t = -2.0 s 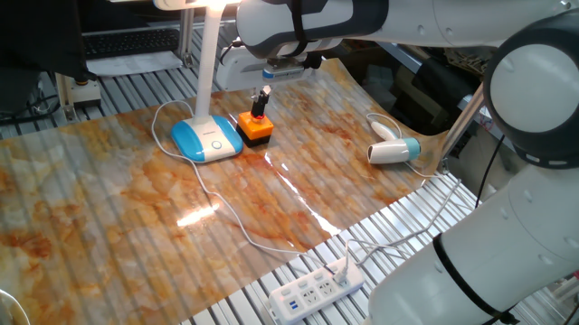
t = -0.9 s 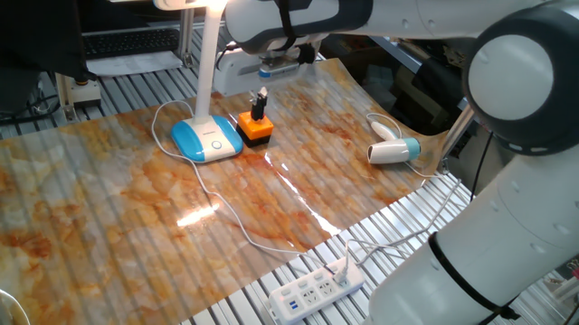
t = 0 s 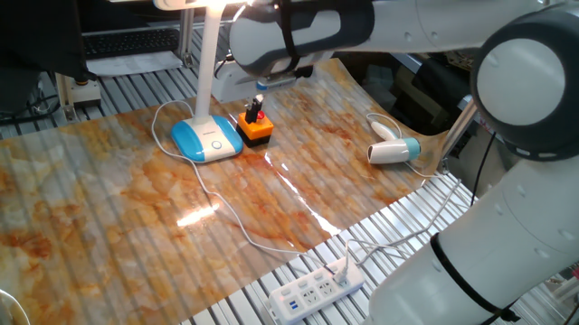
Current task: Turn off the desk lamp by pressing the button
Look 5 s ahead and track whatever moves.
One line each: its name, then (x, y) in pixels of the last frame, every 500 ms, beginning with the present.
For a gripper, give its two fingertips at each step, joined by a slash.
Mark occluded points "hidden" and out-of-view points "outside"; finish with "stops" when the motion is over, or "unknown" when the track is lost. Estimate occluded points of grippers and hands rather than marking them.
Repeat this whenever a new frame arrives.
robot gripper: (247, 122)/(251, 124) (244, 123)/(248, 125) (242, 125)/(246, 126) (238, 130)/(241, 132) (235, 132)/(239, 134) (231, 132)/(234, 134) (226, 132)/(230, 134) (223, 131)/(226, 133) (221, 130)/(223, 132) (218, 132)/(221, 133) (217, 132)/(220, 134)

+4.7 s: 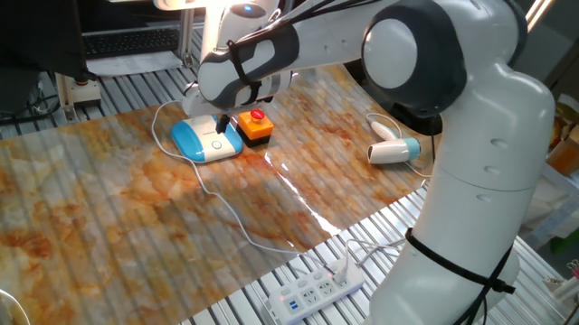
robot gripper: (218, 132)/(221, 134) (216, 133)/(219, 135) (214, 134)/(217, 136) (212, 136)/(216, 137) (212, 137)/(216, 138) (215, 138)/(218, 140) (216, 141)/(220, 143) (216, 144)/(220, 146) stops

